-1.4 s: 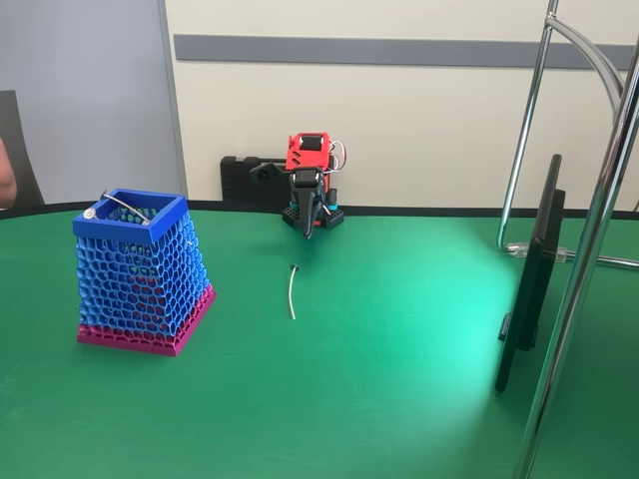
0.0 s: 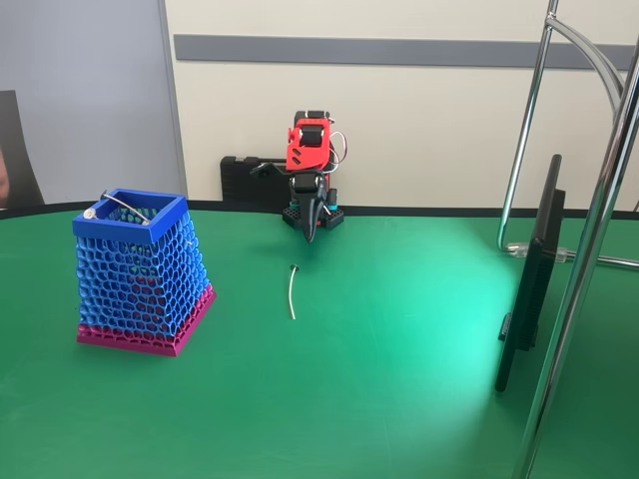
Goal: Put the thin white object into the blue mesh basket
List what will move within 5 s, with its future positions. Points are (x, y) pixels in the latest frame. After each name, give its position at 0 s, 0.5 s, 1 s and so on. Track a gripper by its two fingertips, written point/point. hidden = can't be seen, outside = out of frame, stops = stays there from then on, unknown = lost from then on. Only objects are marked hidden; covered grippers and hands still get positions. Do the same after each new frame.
thin white stick: (291, 291) (291, 291) (291, 291) (291, 291) (291, 291) (291, 291) (291, 291) (291, 291) (291, 292) (296, 290) (309, 285)
gripper: (309, 243)/(309, 243) (305, 240)/(305, 240) (299, 241)/(299, 241) (280, 250)/(280, 250) (285, 262)/(275, 263) (292, 272)/(277, 274) (295, 274)/(282, 276) (299, 274)/(286, 276) (300, 273)/(288, 275) stops

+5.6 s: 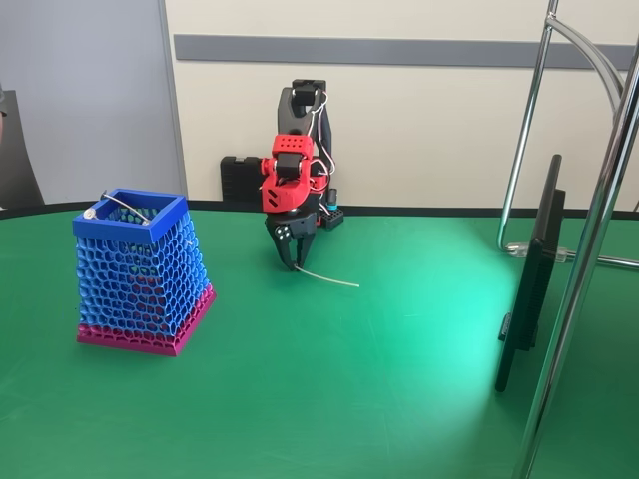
thin white stick: (326, 278) (326, 274) (311, 256) (267, 206) (207, 140) (149, 89) (113, 114) (135, 179) (134, 200) hidden hidden
gripper: (297, 270)/(294, 271) (291, 269)/(289, 270) (286, 264)/(284, 264) (208, 210)/(206, 209) (145, 110)/(144, 107) (117, 41)/(118, 38) (81, 62)/(81, 60) (103, 142)/(103, 141) (126, 188)/(120, 170) (166, 198)/(153, 177) (211, 183)/(208, 179)

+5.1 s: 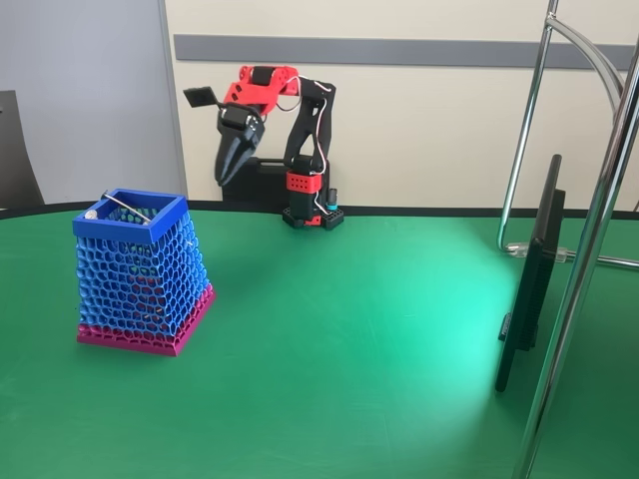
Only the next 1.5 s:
gripper: (222, 187)/(220, 184) (267, 223)/(265, 221) (293, 244)/(293, 244) (297, 239)/(297, 239)

